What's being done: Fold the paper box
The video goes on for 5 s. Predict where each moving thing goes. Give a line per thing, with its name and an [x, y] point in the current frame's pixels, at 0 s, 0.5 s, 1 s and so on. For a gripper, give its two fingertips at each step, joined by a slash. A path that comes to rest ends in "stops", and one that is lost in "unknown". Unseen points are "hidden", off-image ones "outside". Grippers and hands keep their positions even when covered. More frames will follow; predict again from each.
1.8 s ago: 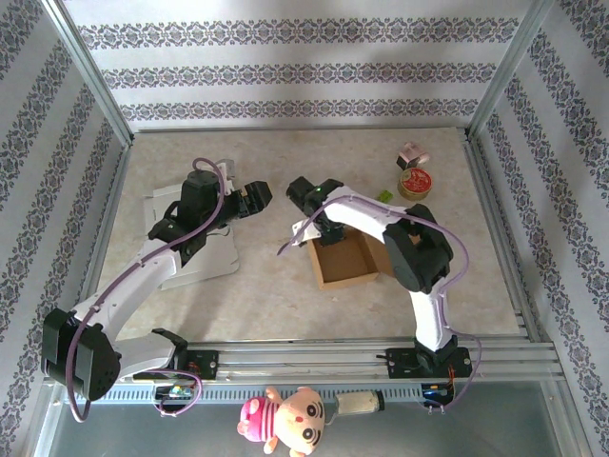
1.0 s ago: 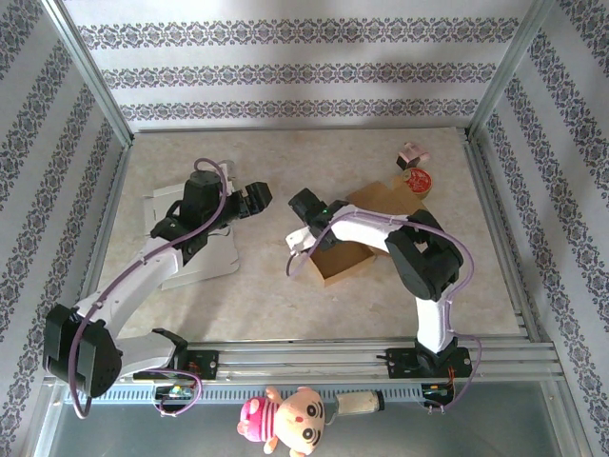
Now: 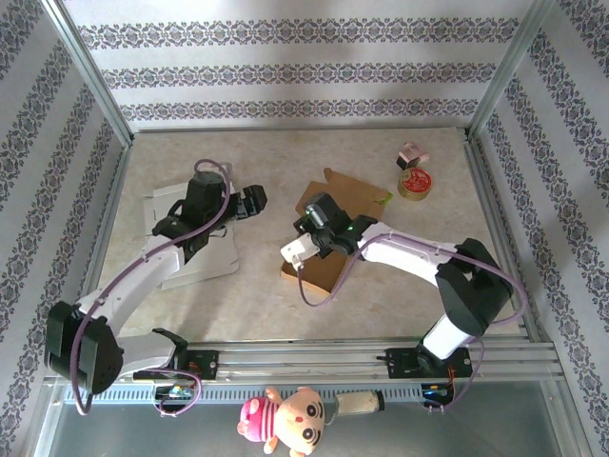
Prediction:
robot's left gripper: [235, 200]/[262, 194] [281, 178]/[303, 181] [301, 193]/[316, 195] [308, 194]/[310, 195] [304, 199]/[304, 199] [307, 192]/[307, 192] [305, 186]/[308, 189] [285, 175]/[295, 190] [286, 192]/[296, 206] [287, 190]/[303, 212] [296, 186]/[303, 193]
robot's right gripper: [308, 241]/[299, 229] [365, 193]/[387, 196] [363, 214]/[369, 218] [364, 211]/[367, 212] [371, 179]/[396, 179] [345, 180]/[362, 170] [351, 187]/[352, 187] [338, 188]/[338, 187] [330, 189]/[330, 188] stops

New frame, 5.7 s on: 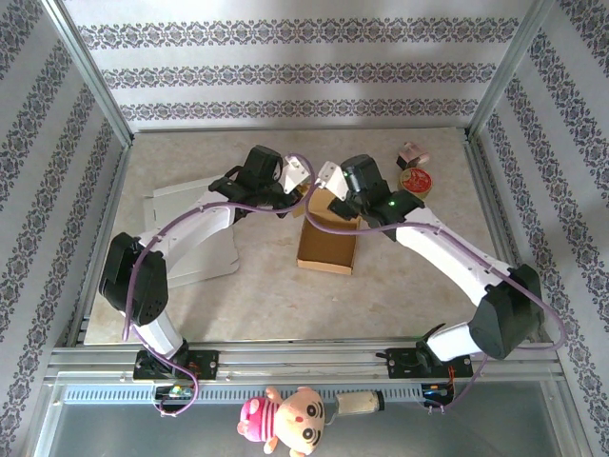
brown cardboard box: [328, 228] [326, 227] [327, 222] [327, 221] [326, 225] [324, 230] [324, 237] [324, 237] [324, 237] [325, 242] [326, 245]
robot's left gripper: [299, 195]/[299, 195] [300, 195]/[300, 195] [298, 192]/[299, 193] [302, 191]/[305, 191] [298, 202]/[301, 202] [295, 223]/[303, 223] [289, 239]/[308, 240] [289, 237]/[309, 241] [281, 207]/[298, 201] [286, 249]/[294, 246] [294, 227]/[309, 221]
robot's right gripper: [337, 199]/[355, 174] [357, 206]/[375, 195] [356, 203]/[361, 201] [353, 199]/[353, 199] [350, 208]/[351, 208] [347, 229]/[354, 228] [341, 241]/[367, 240] [347, 234]/[378, 231] [343, 199]/[361, 206] [342, 244]/[363, 245] [340, 220]/[360, 224]

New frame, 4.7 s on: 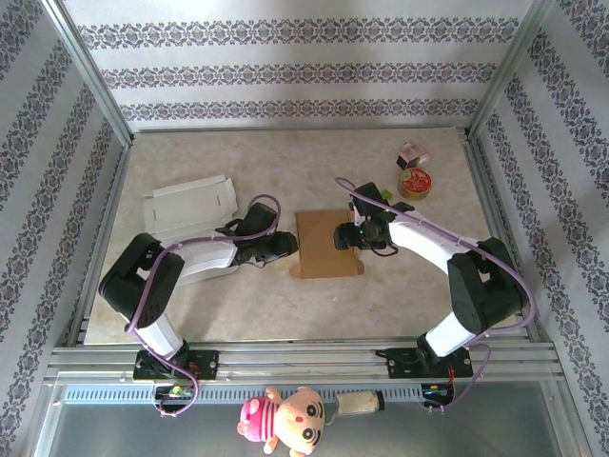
brown cardboard box: [326, 245] [326, 244] [326, 239] [325, 233] [328, 230] [324, 223] [318, 213] [312, 203] [306, 208] [309, 208] [308, 221]
robot's left gripper: [283, 252]/[295, 247] [296, 230]/[309, 225] [296, 227]/[308, 222] [279, 228]/[296, 221] [294, 229]/[306, 219] [304, 231]/[313, 220] [308, 227]/[314, 219] [296, 208]/[305, 198] [291, 214]/[299, 204] [288, 212]/[297, 197] [230, 169]/[259, 173]
robot's right gripper: [341, 242]/[364, 242] [337, 225]/[355, 230] [339, 227]/[349, 231] [343, 222]/[347, 226] [347, 222]/[351, 226] [349, 221]/[353, 226] [352, 219]/[364, 232] [311, 255]/[329, 224] [309, 228]/[316, 204] [313, 218]/[318, 206] [310, 222]/[312, 205]

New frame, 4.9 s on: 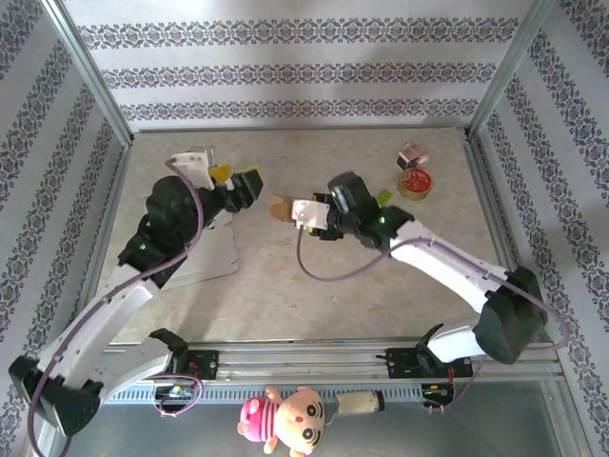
brown cardboard box: [306, 215] [313, 243] [311, 243] [310, 243] [310, 242] [310, 242] [311, 244] [314, 246] [313, 246] [309, 243] [307, 242]
robot's left gripper: [232, 168]/[259, 169] [239, 218]/[261, 244] [242, 221]/[262, 246] [257, 222]/[275, 237] [260, 222]/[278, 235] [265, 220]/[282, 231] [264, 216]/[282, 226] [271, 225]/[288, 236] [278, 233]/[281, 235] [276, 228]/[276, 228] [275, 226]/[275, 226]
robot's right gripper: [311, 223]/[313, 205] [318, 249]/[317, 234] [314, 250]/[313, 221] [341, 232]/[357, 222] [336, 232]/[347, 225] [341, 227]/[347, 224] [344, 227]/[345, 227] [345, 226]/[345, 226] [344, 226]/[345, 226] [338, 223]/[339, 222] [335, 224]/[335, 224]

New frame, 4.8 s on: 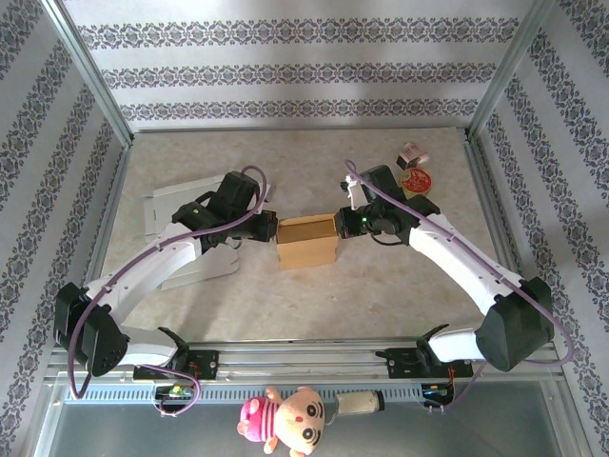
robot's left gripper: [275, 227]/[275, 227] [274, 226]/[274, 226] [273, 225]/[273, 225] [275, 226]/[275, 226] [275, 226]/[275, 226] [275, 226]/[275, 226] [276, 222]/[276, 222] [273, 223]/[273, 223] [273, 226]/[274, 226] [271, 238]/[281, 238] [263, 228]/[276, 227]
robot's right gripper: [336, 225]/[337, 225] [334, 226]/[335, 226] [333, 228]/[334, 228] [334, 227]/[335, 228] [336, 226]/[336, 226] [334, 228]/[335, 228] [333, 229]/[334, 229] [332, 230]/[333, 230] [330, 236]/[333, 236] [326, 239]/[338, 238] [332, 231]/[340, 232]

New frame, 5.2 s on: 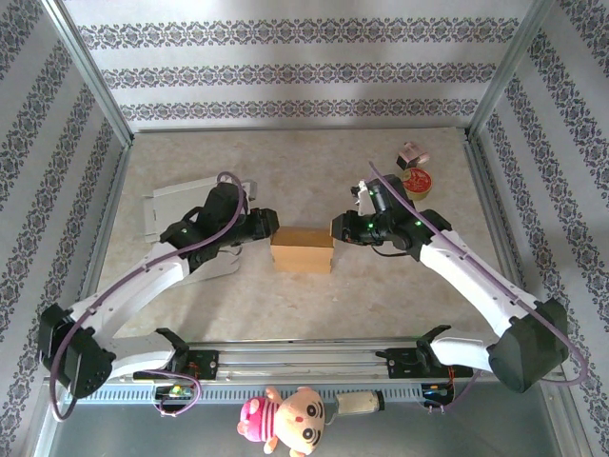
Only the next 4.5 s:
brown cardboard box: [303, 249] [303, 249] [303, 249] [303, 256] [304, 276] [305, 297] [324, 224] [331, 166] stops
robot's left gripper: [267, 222]/[277, 220] [271, 235]/[274, 234] [265, 231]/[280, 229] [276, 245]/[278, 244] [260, 270]/[278, 269] [276, 298]/[291, 296] [307, 207]/[318, 204] [302, 162]/[324, 157] [236, 154]/[266, 146] [168, 245]/[202, 231]
robot's right gripper: [331, 231]/[336, 232] [331, 243]/[334, 243] [331, 230]/[342, 231] [330, 248]/[337, 248] [337, 272]/[360, 274] [322, 301]/[335, 305] [343, 211]/[353, 217] [339, 150]/[358, 158] [290, 143]/[315, 144] [227, 200]/[251, 197]

